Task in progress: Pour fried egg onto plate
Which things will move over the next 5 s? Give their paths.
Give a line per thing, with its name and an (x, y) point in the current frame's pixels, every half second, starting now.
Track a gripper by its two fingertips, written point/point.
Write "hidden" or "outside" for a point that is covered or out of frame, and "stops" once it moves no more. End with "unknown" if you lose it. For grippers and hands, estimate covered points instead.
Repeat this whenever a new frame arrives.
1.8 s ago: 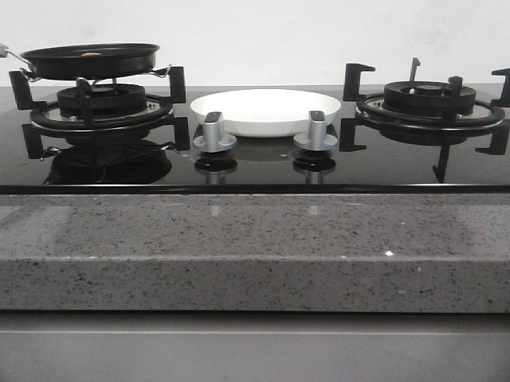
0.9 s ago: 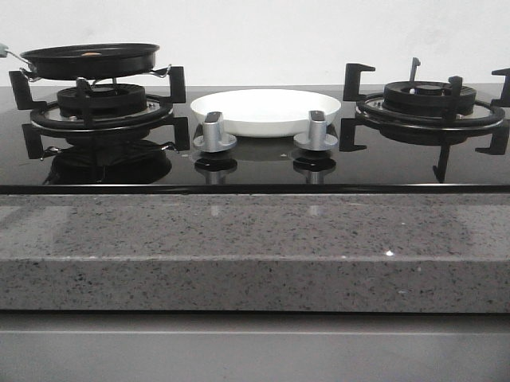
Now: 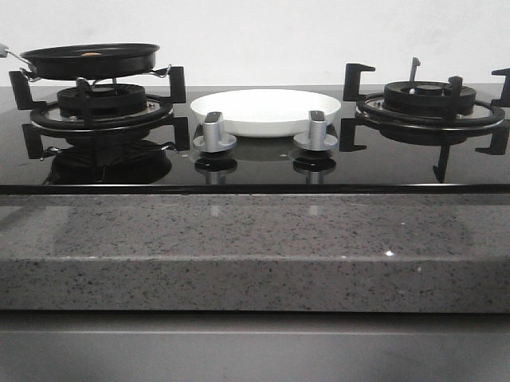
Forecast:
white plate: (265, 112) (265, 112) (265, 112) (265, 112) (265, 112) (265, 112) (265, 112) (265, 112) (265, 112) (262, 110) (257, 35)
robot's right gripper: outside outside outside outside outside outside (349, 42)/(375, 51) (326, 85)/(351, 93) (332, 103)/(355, 109) (338, 109)/(341, 110) (337, 38)/(339, 39)

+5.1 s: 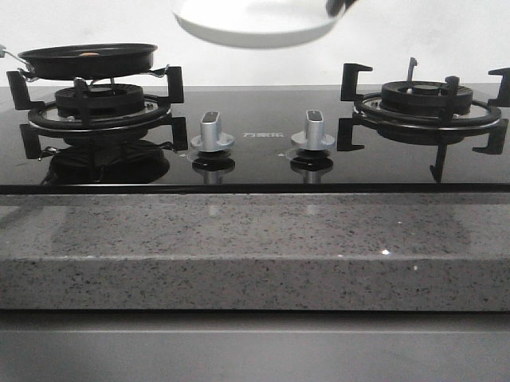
white plate: (257, 14) (255, 58) (263, 93) (267, 107) stops
robot's right gripper: (340, 11)/(343, 12) (350, 31)/(353, 31) (361, 80)/(364, 81) stops

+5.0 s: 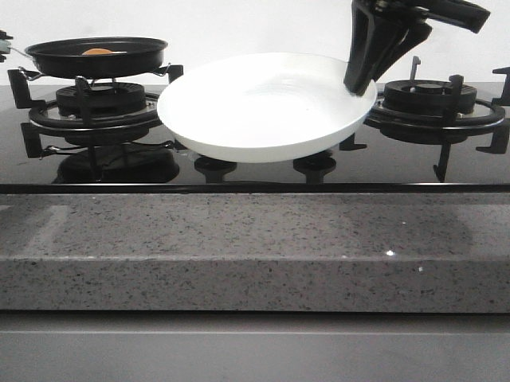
black frying pan: (95, 57) (135, 19) (178, 6) (221, 9) (222, 6) (126, 2) (86, 40) (90, 55) (92, 61) stops
fried egg: (99, 55) (144, 16) (179, 6) (208, 16) (232, 111) stops

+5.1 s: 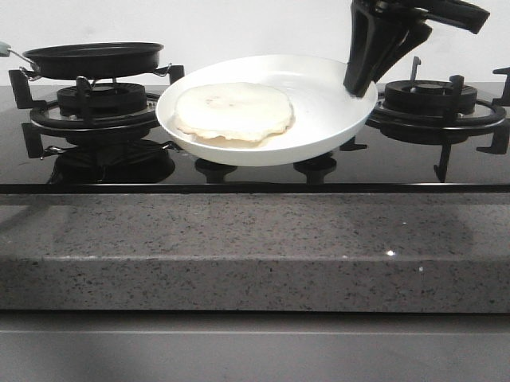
white plate: (266, 110) (266, 110) (262, 99) (263, 86) (264, 88) (263, 99) (263, 110) stops
fried egg: (233, 112) (233, 112) (230, 103) (233, 90) (235, 89) (236, 97) (237, 106) stops
robot's right gripper: (362, 82)/(364, 83) (362, 82)/(364, 83) (358, 79)/(361, 79) (354, 37)/(357, 38) (332, 86)/(352, 92) (352, 6)/(379, 13) outside outside outside outside outside

